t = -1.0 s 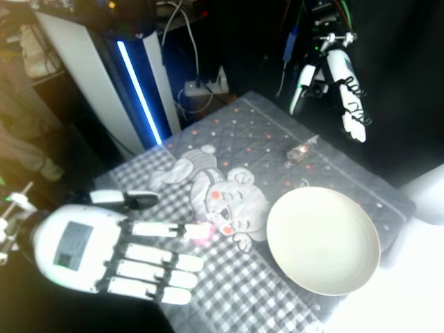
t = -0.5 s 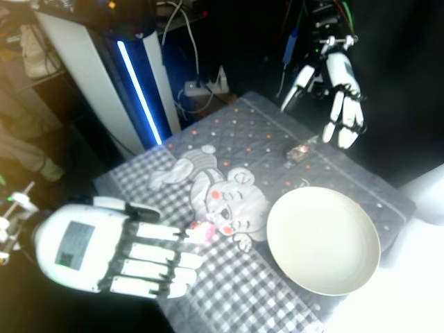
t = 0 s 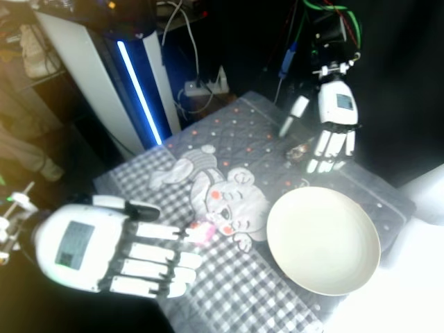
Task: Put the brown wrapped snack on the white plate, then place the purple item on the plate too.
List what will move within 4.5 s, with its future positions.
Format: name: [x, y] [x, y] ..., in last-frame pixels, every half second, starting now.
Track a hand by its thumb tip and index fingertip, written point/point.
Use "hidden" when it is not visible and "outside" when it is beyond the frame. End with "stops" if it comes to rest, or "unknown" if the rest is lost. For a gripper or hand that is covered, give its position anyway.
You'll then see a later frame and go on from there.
brown wrapped snack: [300, 152] [291, 155] [314, 205] [321, 223] [318, 219] [314, 215] hidden hidden hidden [318, 214]
purple wrapped item: [201, 232] [201, 232] [201, 232] hidden hidden hidden hidden hidden hidden [298, 235]
left robot hand: [160, 214]/[205, 235] [161, 212]/[207, 235] [167, 200]/[209, 220] [171, 201]/[209, 217] [175, 211]/[208, 223] [179, 221]/[206, 229] [227, 197]/[273, 199] [276, 173]/[340, 169] [227, 148]/[277, 147] [160, 134]/[188, 137]
right robot hand: [281, 136]/[309, 171] [287, 147]/[295, 164] [293, 172]/[324, 200] [290, 167]/[330, 198] [281, 142]/[320, 171] [271, 117]/[309, 144] [269, 108]/[310, 133] [266, 99]/[310, 122] [268, 78]/[334, 101] [271, 62]/[357, 85]

